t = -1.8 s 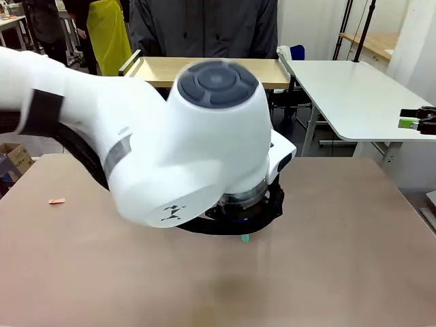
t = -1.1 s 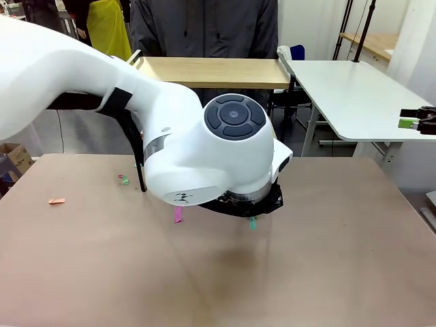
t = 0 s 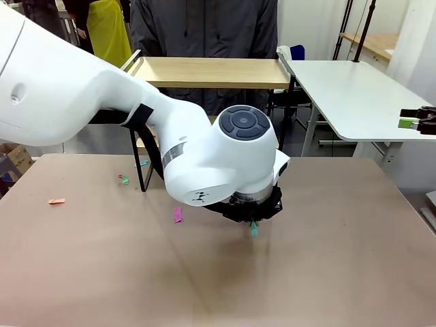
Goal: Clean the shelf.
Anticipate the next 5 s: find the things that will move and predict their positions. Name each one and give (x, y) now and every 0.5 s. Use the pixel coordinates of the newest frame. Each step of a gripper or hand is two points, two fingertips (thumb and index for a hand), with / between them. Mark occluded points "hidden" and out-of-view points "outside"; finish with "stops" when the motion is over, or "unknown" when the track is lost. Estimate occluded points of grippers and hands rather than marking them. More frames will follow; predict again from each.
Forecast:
teal microfiber duster: (247, 185) (223, 185) (183, 187) (164, 184) (158, 181) (169, 180) (185, 182) (173, 203) (124, 219) (110, 214) (110, 215)
robot's left gripper: (258, 223)/(253, 224) (230, 222)/(225, 222) (182, 225)/(177, 225) (148, 221)/(143, 221) (148, 213)/(143, 213) (157, 204)/(152, 204) (165, 204)/(159, 204) (134, 223)/(129, 221) (50, 230)/(47, 226) (32, 218)/(30, 213) (31, 219)/(30, 215)

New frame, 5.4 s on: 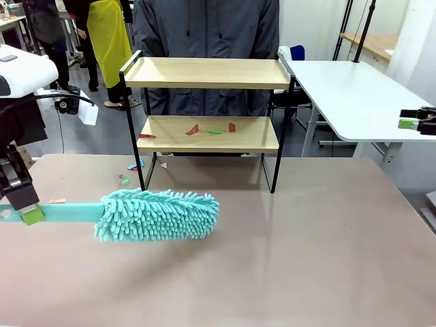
teal microfiber duster: (110, 215) (110, 215) (110, 215) (110, 215) (110, 215) (111, 215) (140, 197) (204, 154) (246, 123) (264, 114) (263, 116)
person's hand: outside (222, 114)/(227, 119) (193, 113)/(195, 121) (175, 112)/(175, 121) (174, 112)/(175, 121) (175, 112)/(174, 121) (176, 112)/(175, 121) (210, 94)/(212, 99) outside outside outside
robot's left gripper: (31, 219)/(30, 215) (31, 219)/(30, 215) (31, 219)/(30, 215) (31, 219)/(30, 215) (31, 219)/(30, 215) (31, 220)/(30, 215) (58, 209)/(55, 206) (155, 167)/(147, 167) (237, 126)/(229, 127) (262, 130)/(255, 131) (265, 133)/(258, 134)

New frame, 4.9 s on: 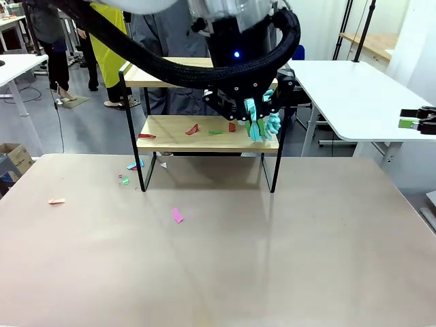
teal microfiber duster: (260, 114) (276, 124) (273, 128) (268, 131) (254, 130) (215, 131) (163, 132) (148, 131) (167, 124) (205, 126) (180, 152)
long red paper scrap: (146, 136) (146, 136) (146, 136) (146, 136) (146, 136) hidden hidden (140, 189) stops
curved red paper scrap: (192, 129) (192, 129) (192, 129) (192, 129) (192, 129) (175, 130) (139, 158) (117, 188) stops
short red paper scrap: (232, 127) (232, 127) hidden hidden (230, 125) hidden hidden (129, 176) stops
green paper scrap: (215, 132) (215, 132) (215, 132) hidden hidden hidden hidden (142, 185) (142, 185) (142, 185) hidden
robot's left gripper: (262, 131)/(255, 132) (297, 145)/(290, 147) (296, 152)/(290, 154) (284, 166)/(279, 167) (279, 165)/(274, 166) (225, 164)/(220, 165) (156, 172)/(151, 172) (145, 168)/(139, 167) (170, 153)/(164, 153) (187, 157)/(181, 156) (139, 179)/(134, 177)

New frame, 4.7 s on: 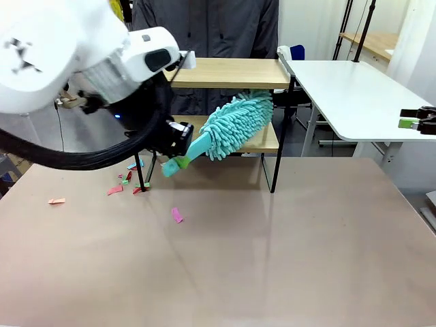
teal microfiber duster: (222, 131) (153, 167) (116, 183) (114, 197) (113, 195) (112, 195) (136, 186) (191, 180) (210, 185) stops
robot's left gripper: (184, 163)/(179, 163) (92, 182)/(88, 179) (15, 172)/(15, 165) (20, 181)/(21, 174) (18, 179)/(19, 173) (18, 179)/(19, 173) (35, 174)/(36, 168) (104, 182)/(104, 177) (122, 191)/(122, 186) stops
robot's right gripper: (401, 114)/(400, 122) (401, 114)/(400, 123) (401, 114)/(400, 123) (401, 114)/(400, 122) (401, 114)/(400, 123) (401, 114)/(400, 123) (404, 86)/(411, 93) (361, 101)/(377, 107) (337, 119)/(352, 125) (329, 137)/(343, 147) (315, 172)/(327, 190)

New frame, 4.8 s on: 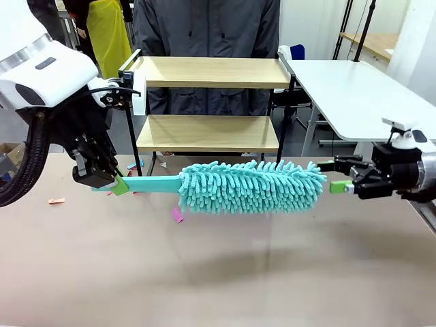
teal microfiber duster: (212, 186) (212, 186) (211, 186) (211, 186) (211, 185) (212, 184) (212, 183) (213, 183) (214, 177) (242, 105) (358, 16)
robot's left gripper: (122, 190)/(123, 185) (122, 190)/(123, 185) (122, 190)/(123, 185) (122, 189)/(122, 184) (121, 189)/(122, 184) (122, 189)/(122, 184) (119, 184)/(120, 169) (65, 140)/(76, 122) (19, 144)/(38, 124) (17, 144)/(36, 125) (15, 144)/(34, 125)
robot's right gripper: (317, 167)/(329, 183) (311, 169)/(323, 186) (288, 174)/(301, 192) (271, 185)/(280, 196) (271, 186)/(279, 196) (273, 187)/(276, 191) (274, 188)/(277, 191) (274, 188)/(277, 191) (274, 188)/(277, 191) (297, 122)/(299, 126) outside

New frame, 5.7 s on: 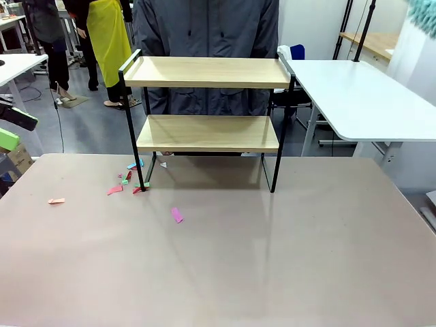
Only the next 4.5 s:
teal microfiber duster: (433, 7) (405, 90) (390, 109) (387, 114) (388, 115) (386, 116) (384, 116) (384, 116) (384, 115) (387, 116)
person's hand: outside outside outside outside (364, 79)/(343, 114) (357, 86)/(339, 106) (355, 92)/(340, 104) (354, 94)/(340, 102) (354, 93)/(340, 102) (356, 93)/(343, 103)
robot's right gripper: outside outside/(435, 107) (415, 125)/(410, 125) (417, 127)/(412, 128) (417, 127)/(412, 128) (417, 127)/(411, 128) (430, 127)/(403, 129) (424, 122)/(403, 123) outside outside

